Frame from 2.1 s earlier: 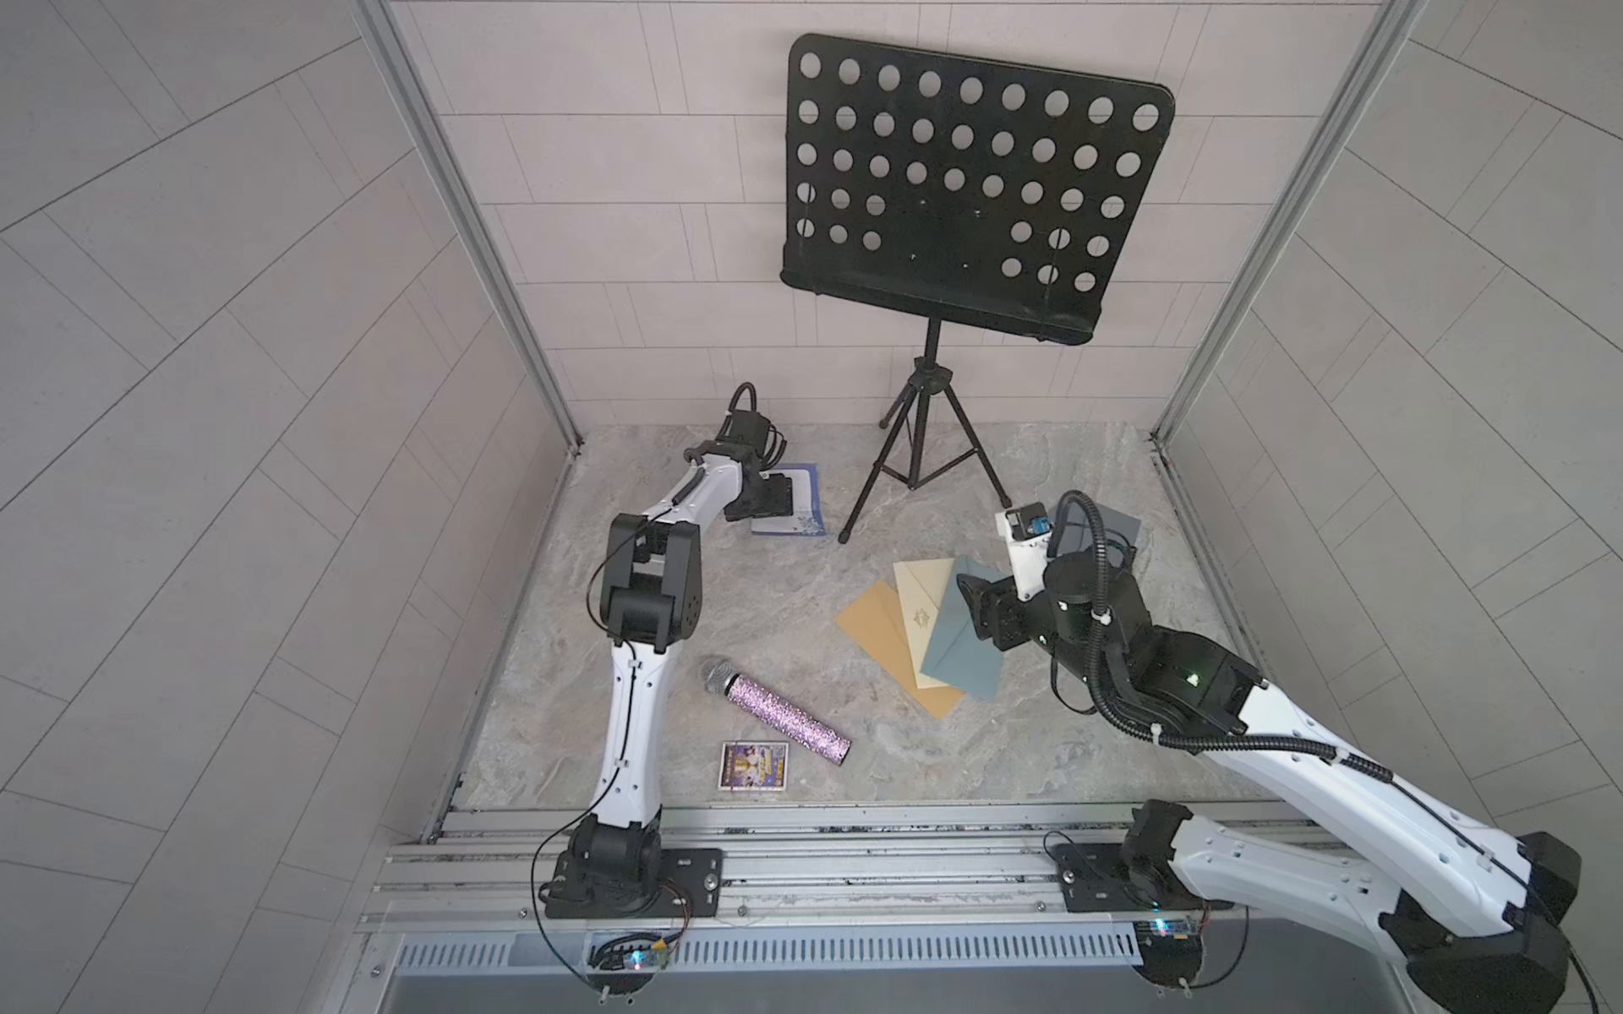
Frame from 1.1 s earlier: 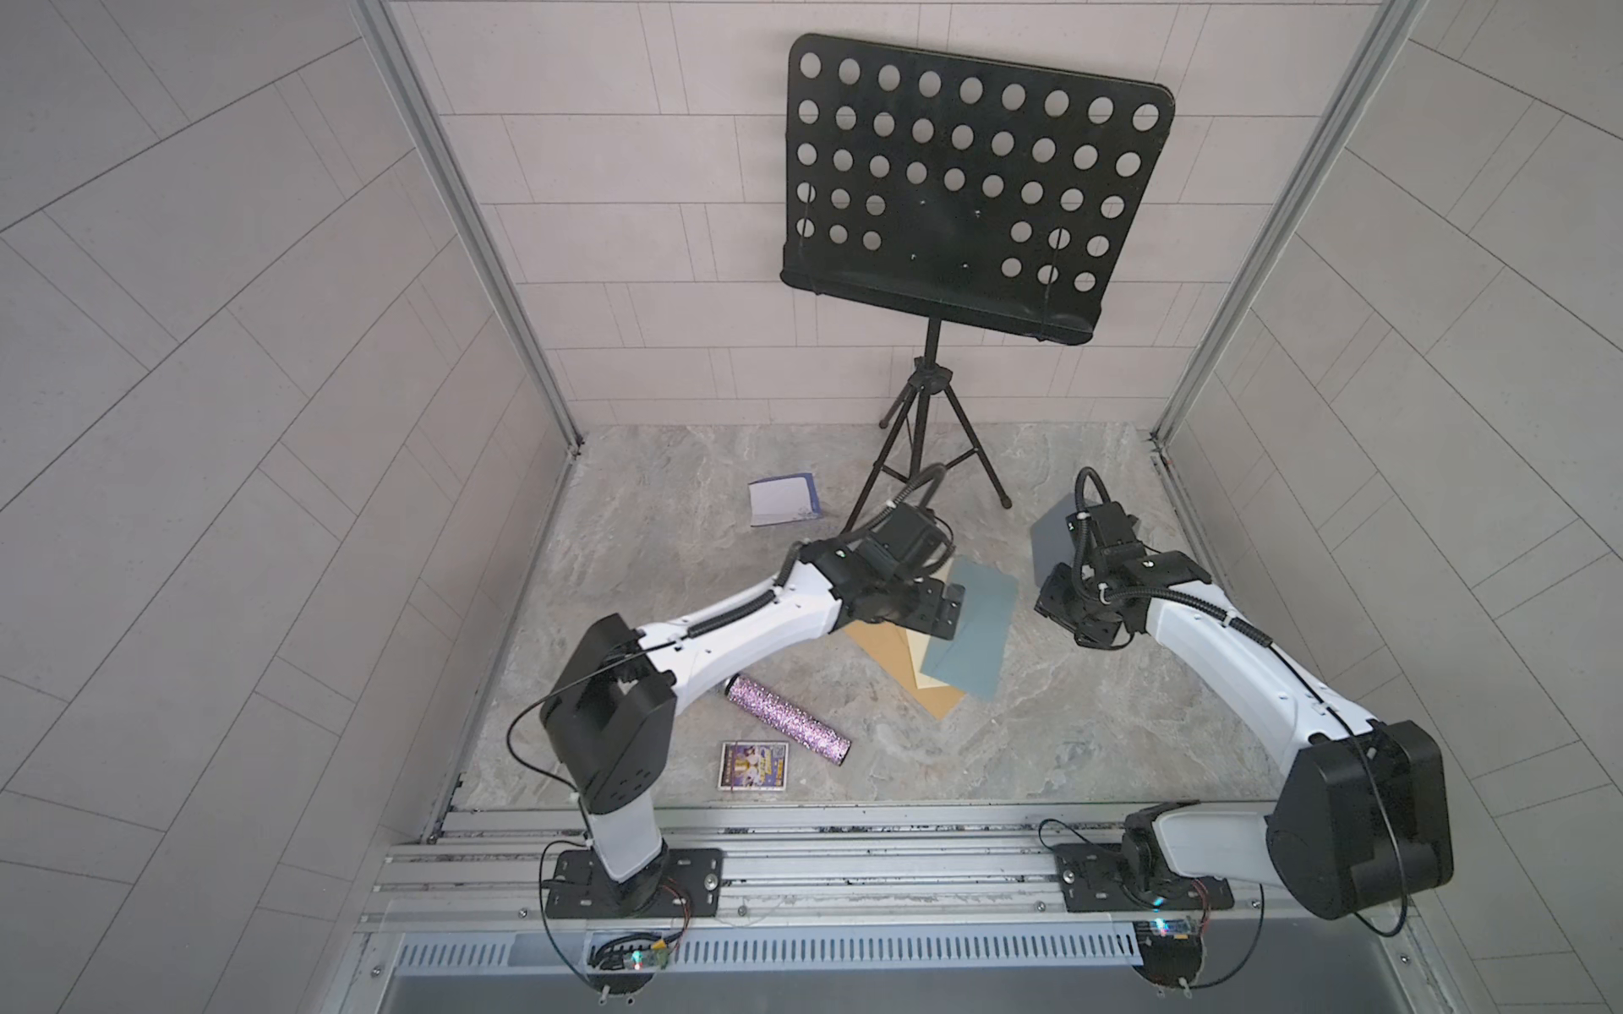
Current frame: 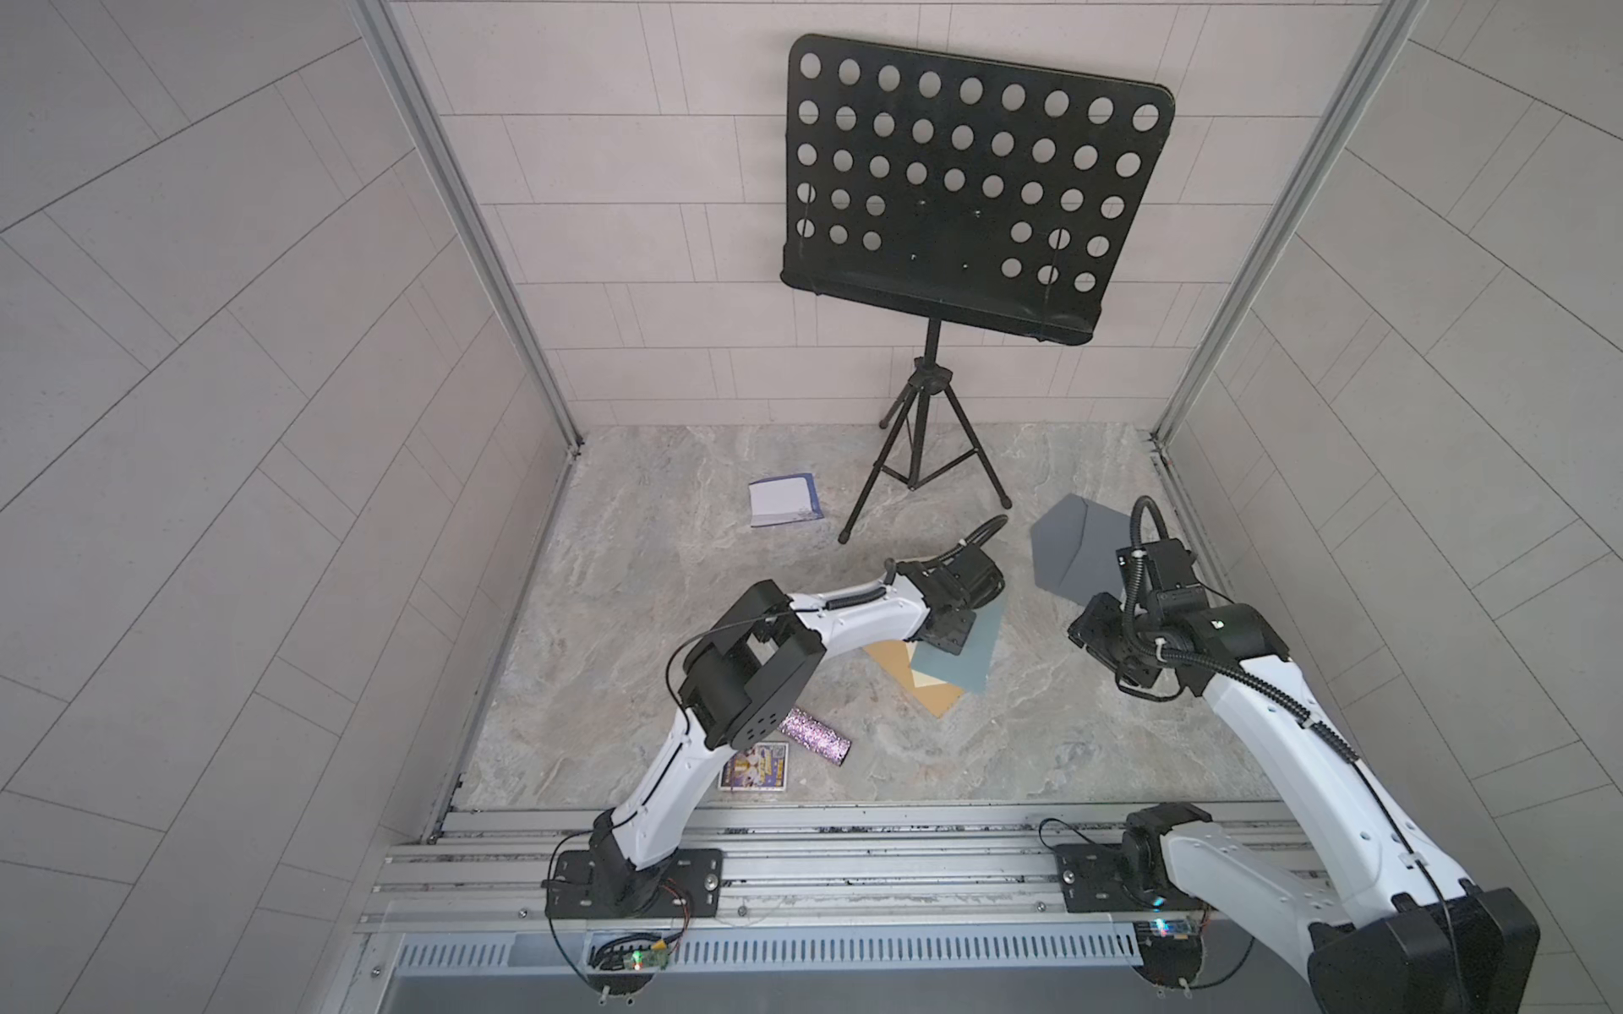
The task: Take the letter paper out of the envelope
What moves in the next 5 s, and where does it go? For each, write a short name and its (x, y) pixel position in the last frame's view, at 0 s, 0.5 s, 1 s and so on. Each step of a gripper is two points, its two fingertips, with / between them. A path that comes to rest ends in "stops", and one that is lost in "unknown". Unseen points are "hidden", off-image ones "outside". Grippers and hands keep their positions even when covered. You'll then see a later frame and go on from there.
light blue envelope: (964, 629) (967, 612) (969, 581) (958, 601) (948, 621) (943, 632) (937, 634) (935, 632) (928, 645) (917, 662) (914, 670)
left gripper: (956, 649)/(969, 626) (942, 620)/(950, 601) (936, 588)/(941, 573) (935, 602)/(939, 588) (934, 616)/(937, 602) (932, 624)/(934, 611) (926, 629)/(929, 617) (922, 631)/(924, 619) (916, 639)/(920, 626) (911, 658)/(918, 643) (910, 668)/(918, 653)
right gripper: (1070, 629)/(1096, 651) (1042, 611)/(1060, 630) (999, 581)/(1004, 593) (981, 571)/(986, 584) (963, 562)/(968, 574) (956, 559)/(961, 572) (961, 568)/(966, 581) (967, 581)/(972, 593) (947, 596)/(954, 609) stops

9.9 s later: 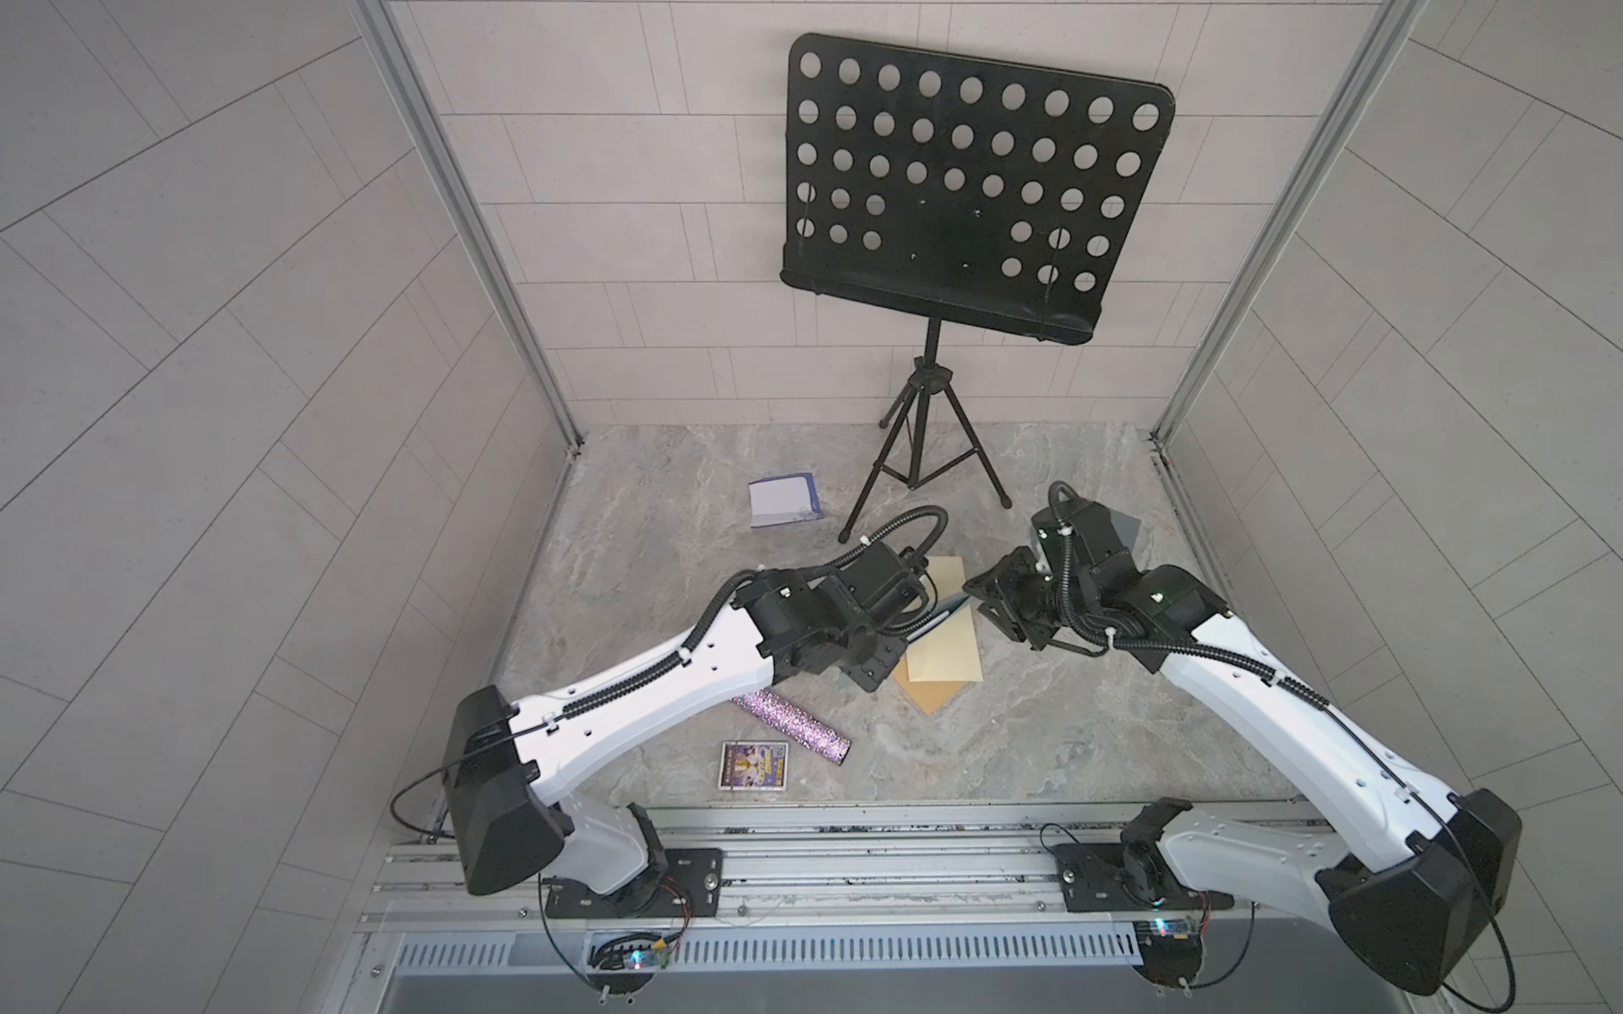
light blue envelope: (908, 634) (908, 638) (888, 651) (878, 648) (879, 629) (880, 611) (881, 608) (887, 608) (893, 605) stops
left gripper: (882, 672)/(895, 657) (878, 678)/(891, 663) (875, 681)/(888, 666) (875, 678)/(887, 662) (881, 657)/(892, 642) (888, 636)/(898, 621) stops
right gripper: (966, 586)/(974, 598) (975, 594)/(982, 605) (940, 608)/(945, 620) (922, 608)/(927, 621) (919, 599)/(924, 612) (916, 591)/(921, 603) (910, 583)/(916, 595) (913, 572)/(918, 586) (924, 541)/(929, 556) stops

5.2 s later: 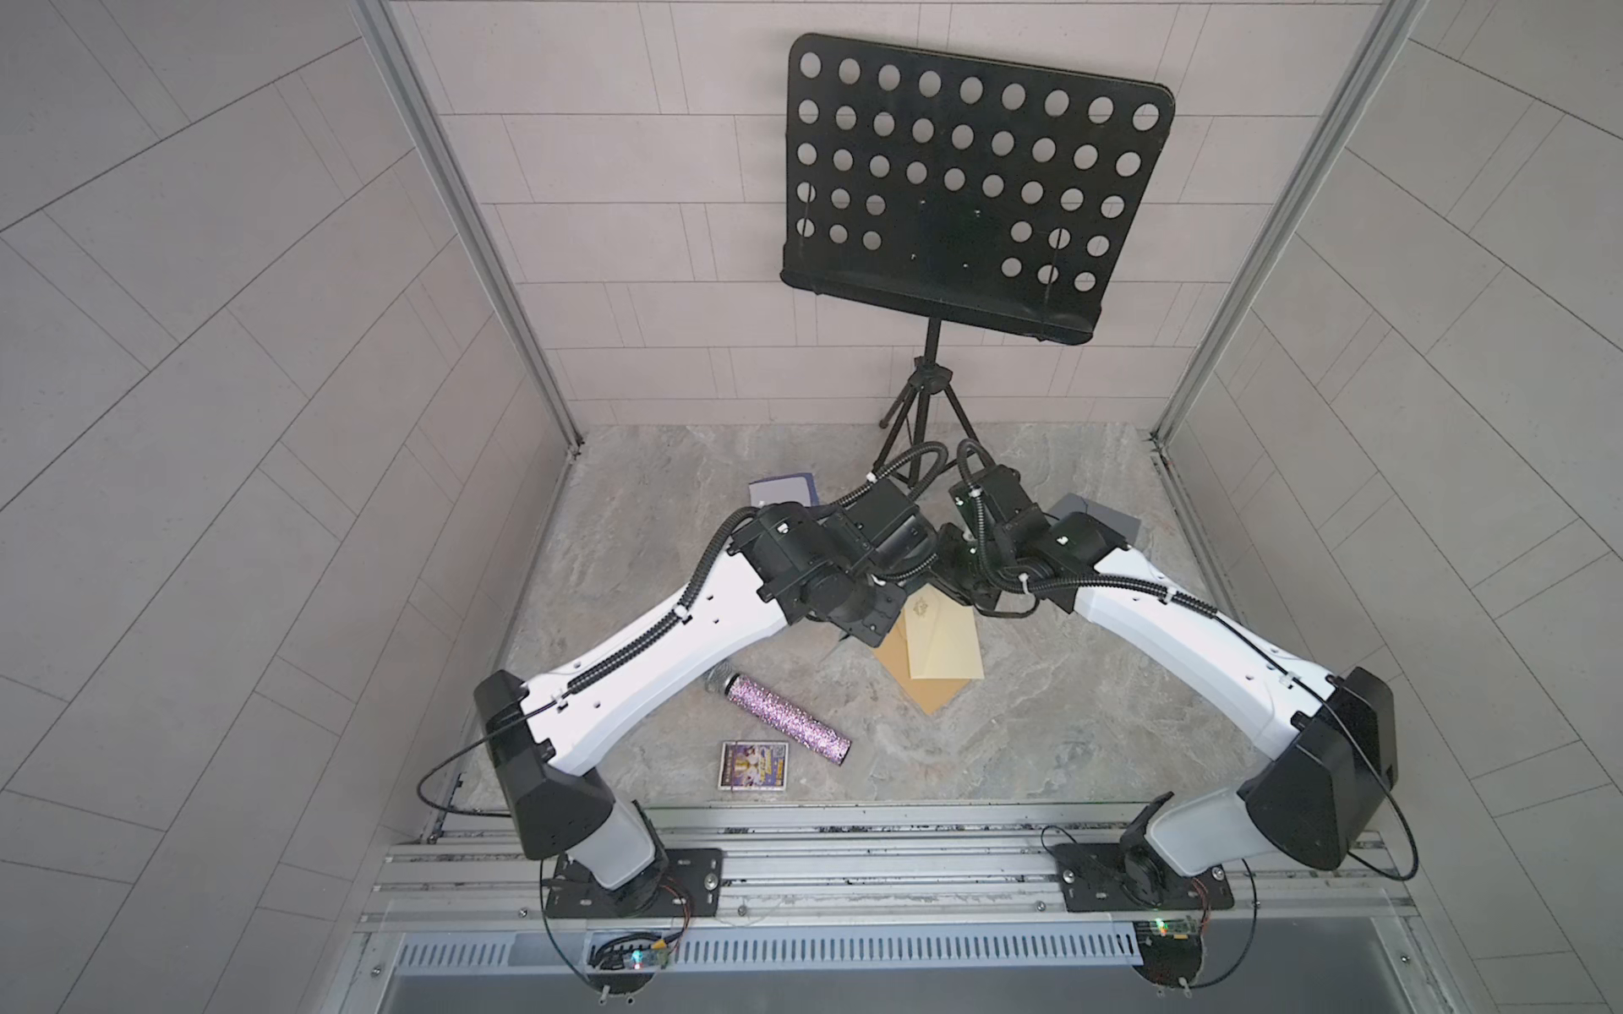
left gripper: (882, 629)/(895, 608) (882, 612)/(895, 586) (876, 619)/(893, 581) (889, 625)/(906, 589) (906, 629)/(922, 600) (923, 634)/(938, 611) (923, 632)/(938, 609) (917, 625)/(930, 602) stops

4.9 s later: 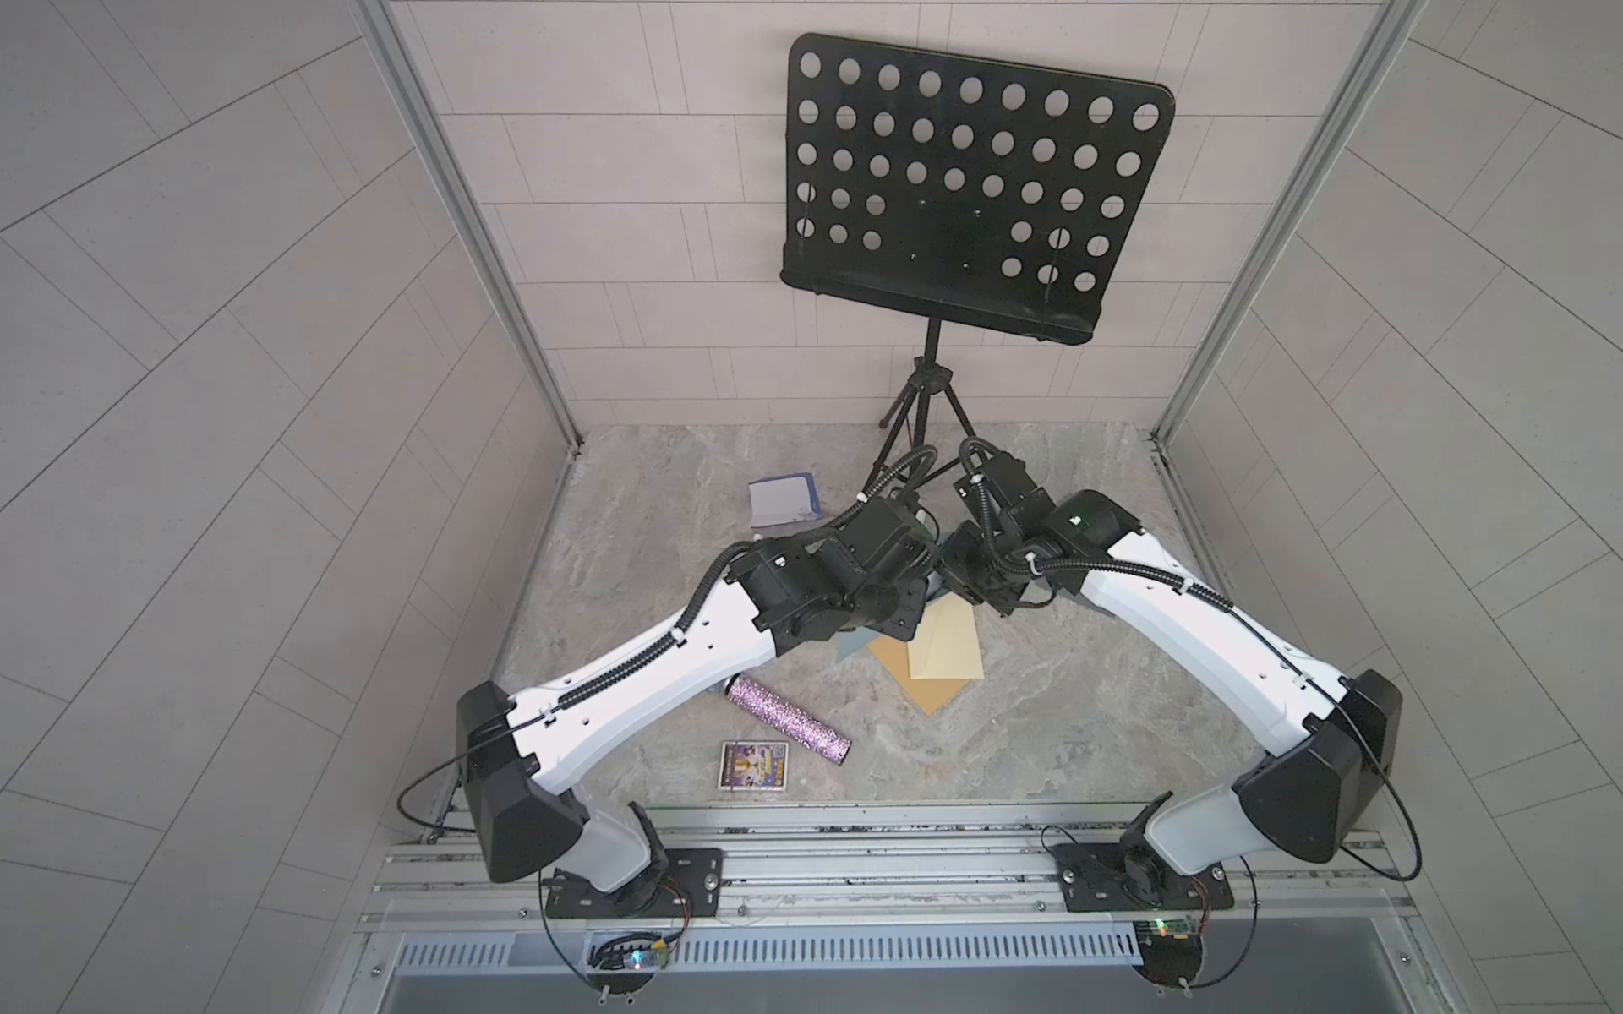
light blue envelope: (900, 598) (900, 600) (902, 602) (911, 608) (916, 606) (916, 604) (916, 602) (916, 601) (916, 601) (916, 602) (933, 603)
white letter paper: hidden hidden (914, 594) (918, 595) (915, 588) (915, 588) (914, 588) (913, 588) (913, 588) (908, 585) (889, 564)
left gripper: (910, 621)/(923, 596) (912, 621)/(924, 596) (913, 621)/(926, 595) (914, 618)/(926, 592) (904, 611)/(917, 583) (911, 610)/(925, 584) (919, 609)/(934, 585) (925, 608)/(940, 586) (924, 604)/(936, 586) (913, 591)/(922, 576) (880, 553)/(886, 542)

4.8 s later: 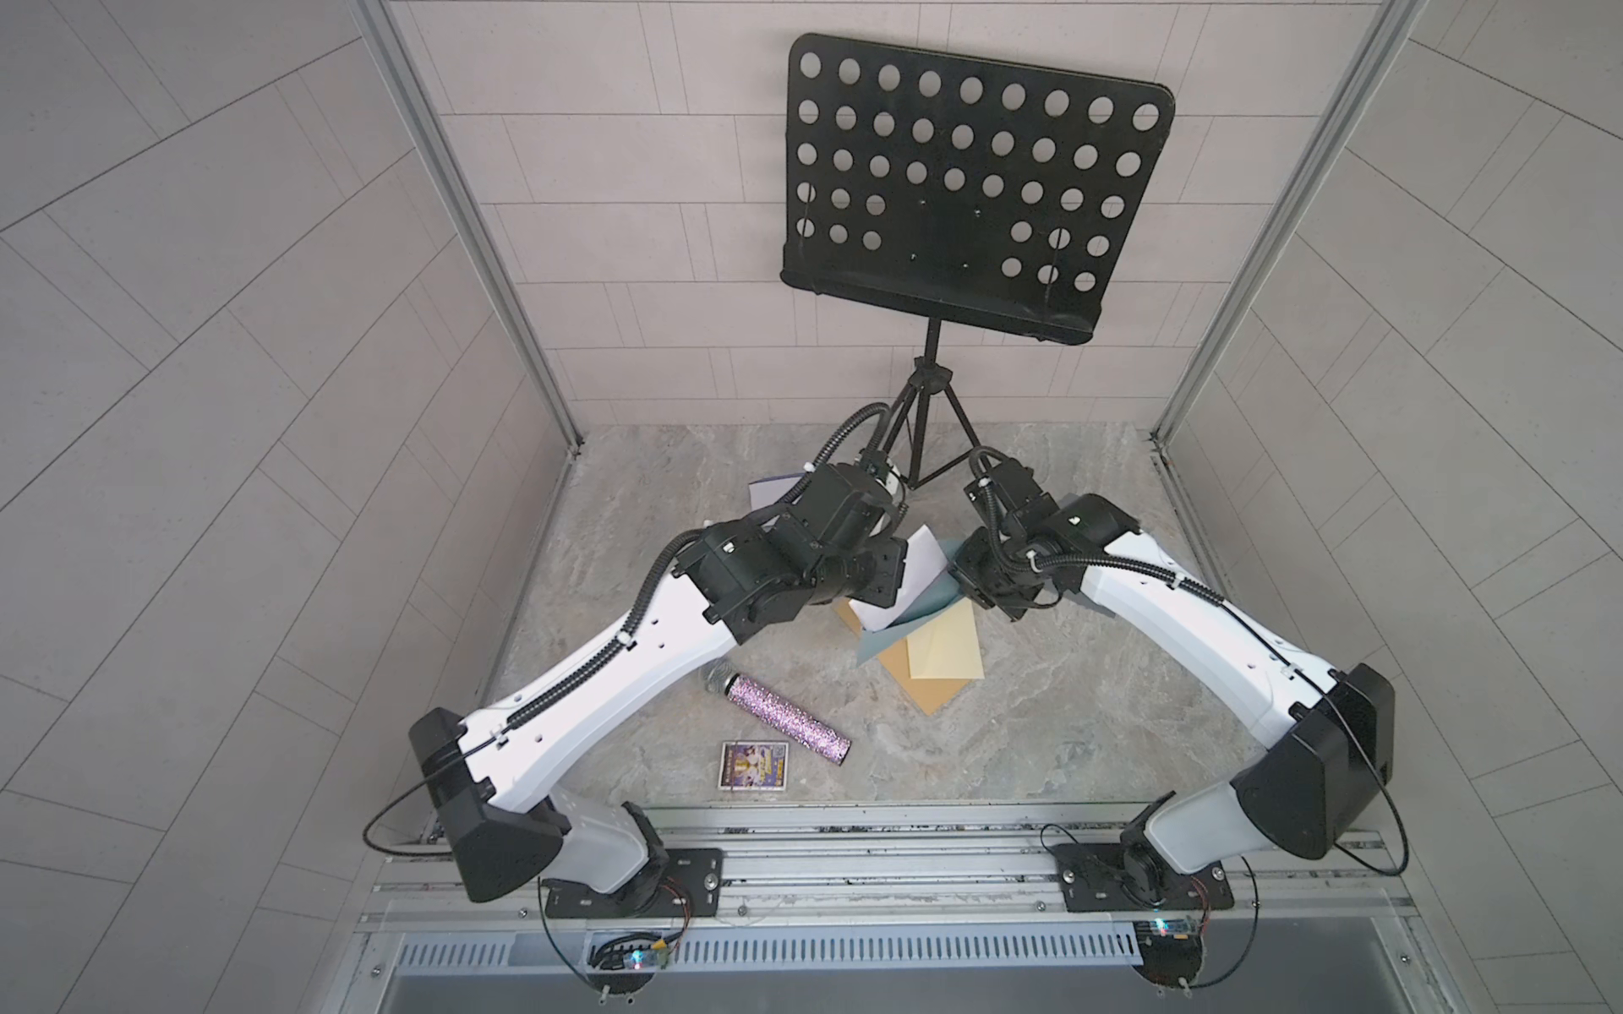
light blue envelope: (918, 603) (964, 603) (1081, 641) (1116, 662) (1103, 657) (1088, 626) (1079, 608) (1073, 617) (1060, 639) stops
white letter paper: (898, 578) (872, 535) (888, 560) (894, 573) (893, 573) (893, 575) (893, 575) (894, 576) (898, 578) (910, 560) (931, 535)
left gripper: (893, 570)/(900, 558) (855, 520)/(857, 510) (868, 541)/(870, 531) (877, 550)/(877, 542) (877, 551)/(877, 542) (875, 552)/(875, 542) (876, 553)/(876, 544) (879, 553)/(879, 546) (882, 555)/(882, 548) (893, 537)/(893, 530) (908, 515)/(908, 507)
right gripper: (951, 563)/(959, 575) (989, 565)/(999, 575) (1085, 596)/(1097, 606) (1130, 621)/(1146, 644) (1127, 624)/(1153, 671) (1115, 593)/(1152, 662) (1111, 573)/(1154, 662) (1106, 566)/(1151, 659) (1096, 550)/(1144, 639) (1007, 512)/(1058, 586) (964, 517)/(981, 558)

